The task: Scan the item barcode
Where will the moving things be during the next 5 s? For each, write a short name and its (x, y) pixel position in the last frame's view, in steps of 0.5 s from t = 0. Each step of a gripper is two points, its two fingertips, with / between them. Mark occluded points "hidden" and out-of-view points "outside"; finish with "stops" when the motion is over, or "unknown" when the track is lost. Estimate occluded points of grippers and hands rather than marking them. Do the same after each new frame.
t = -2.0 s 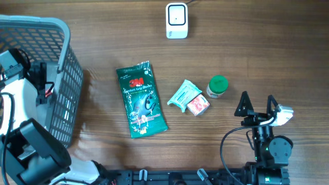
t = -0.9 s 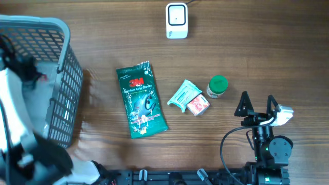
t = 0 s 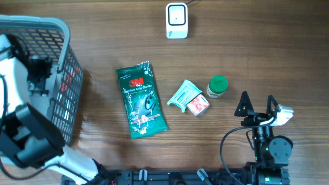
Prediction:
red stick sachet: (67, 81) (67, 81) (61, 85) (50, 72) (85, 72) (155, 90) (167, 97) stops
red and white tissue pack: (198, 105) (198, 105) (198, 105) (198, 105) (198, 105) (198, 105) (201, 105) (205, 105) stops
robot's left gripper: (49, 92)/(53, 69) (65, 94)/(67, 71) (67, 81)/(67, 81) (28, 72)/(28, 72) (77, 61)/(77, 61) (160, 87)/(160, 87) (152, 93)/(174, 103) (74, 58)/(101, 36) (27, 101)/(4, 75) (50, 104)/(29, 88) (63, 112)/(46, 100)

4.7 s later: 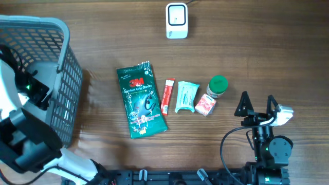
small green and white gum pack: (67, 108) hidden hidden hidden hidden hidden (125, 90) (177, 112) (171, 112) stops
robot's left gripper: (56, 106)/(36, 92) (69, 115)/(53, 103) (70, 116)/(60, 108) (68, 115)/(67, 113) (57, 111)/(57, 110) (21, 89)/(21, 88) (127, 85)/(127, 84) (172, 108)/(176, 106) (141, 69)/(165, 52) (54, 6)/outside (22, 22)/(75, 10)

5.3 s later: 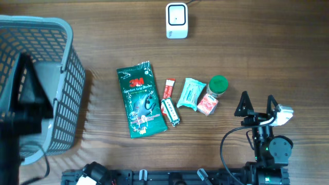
robot's left gripper: outside/(27, 59) outside/(48, 161) outside outside outside (14, 135)/(54, 125) (21, 132)/(59, 122) (23, 132)/(60, 122) (23, 132)/(60, 122) (23, 132)/(61, 122) (33, 133)/(69, 122)
robot's right gripper: (245, 92)/(268, 96) (230, 98)/(240, 98) (206, 125)/(210, 118) (208, 129)/(222, 128) (206, 108)/(218, 110) (195, 106)/(212, 116) (203, 101)/(218, 114) (205, 102)/(209, 107) (199, 100)/(213, 113) (206, 108)/(213, 115) (202, 109)/(203, 110)

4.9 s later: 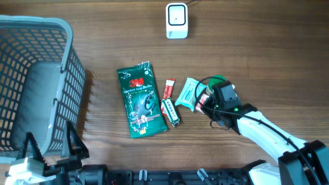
red and white tissue pack: (205, 104) (194, 101) (170, 94) (165, 104) (164, 107) (164, 107) (163, 73) (151, 59) (137, 52) hidden hidden
robot's left gripper: (29, 132)/(66, 122) (40, 136)/(75, 125) (46, 140)/(79, 129) (42, 137)/(76, 126) (82, 102)/(115, 110) (99, 106)/(125, 115) (102, 113)/(127, 121) stops
robot's right gripper: (205, 109)/(206, 110) (194, 104)/(195, 105) (172, 97)/(172, 97) (166, 108)/(166, 107) (167, 110)/(167, 110) (167, 111)/(167, 110) (166, 72)/(166, 72) (166, 55)/(166, 55) (136, 53)/(137, 52) (167, 12)/(168, 11) (182, 14)/(183, 13)

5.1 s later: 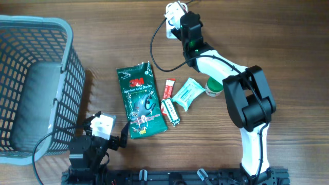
small jar with green lid: (215, 85) (215, 85) (215, 85) (215, 85) (215, 85) (215, 85) (214, 86) (214, 93) (213, 105) (212, 105) (210, 104)
robot's right gripper: (183, 13)/(183, 12) (288, 8)/(289, 8) outside outside (231, 62)/(239, 89) (220, 75)/(222, 97) (219, 75)/(221, 96) (221, 72)/(229, 94) (216, 78)/(229, 101) (207, 98)/(221, 118) (207, 103)/(217, 116)

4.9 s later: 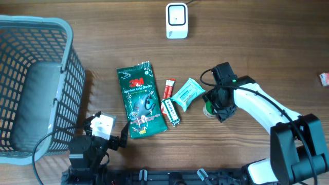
small jar with green lid: (212, 107) (201, 95) (191, 82) (185, 52) (191, 12) (201, 8) (231, 22) (291, 65) (317, 82) stops
robot's right gripper: (207, 102)/(217, 116) (192, 103)/(204, 114) (185, 108)/(195, 120) (177, 49)/(187, 52) (178, 17)/(194, 15) (169, 3)/(185, 1) (256, 31)/(274, 36) (290, 70)/(303, 80) (324, 57)/outside (219, 55)/(242, 68) (193, 95)/(213, 103)

